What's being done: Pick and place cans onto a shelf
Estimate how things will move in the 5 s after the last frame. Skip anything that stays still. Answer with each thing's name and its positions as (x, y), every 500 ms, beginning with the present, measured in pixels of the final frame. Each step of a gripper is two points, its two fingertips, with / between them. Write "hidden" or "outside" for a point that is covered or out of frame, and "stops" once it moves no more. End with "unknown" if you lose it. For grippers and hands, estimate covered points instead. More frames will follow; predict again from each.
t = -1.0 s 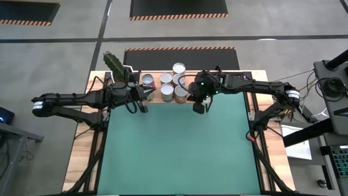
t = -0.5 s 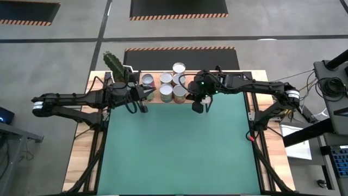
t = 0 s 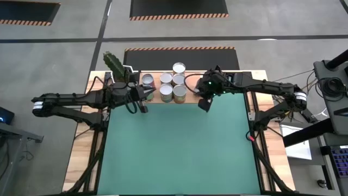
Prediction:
robot's left gripper: (156, 88)/(156, 88) (156, 88)/(156, 88) (156, 88)/(156, 88) (156, 88)/(156, 88) (156, 88)/(156, 88) (156, 88)/(156, 88) (157, 92)/(157, 92) (161, 93)/(161, 93) (160, 94)/(160, 94) (139, 105)/(139, 105) (134, 108)/(134, 108)
robot's right gripper: (195, 94)/(195, 94) (198, 93)/(198, 93) (196, 93)/(196, 93) (197, 91)/(197, 91) (195, 93)/(195, 93) (194, 93)/(194, 93) (195, 90)/(195, 90) (190, 86)/(190, 86) (196, 87)/(196, 87) (208, 94)/(208, 94) (215, 97)/(215, 97)

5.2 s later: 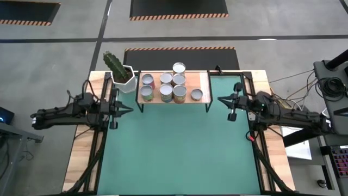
robot's right gripper: (217, 98)/(217, 98) (220, 99)/(220, 99) (222, 103)/(222, 103) (221, 106)/(221, 106) (219, 109)/(219, 109) (218, 111)/(218, 111) stops

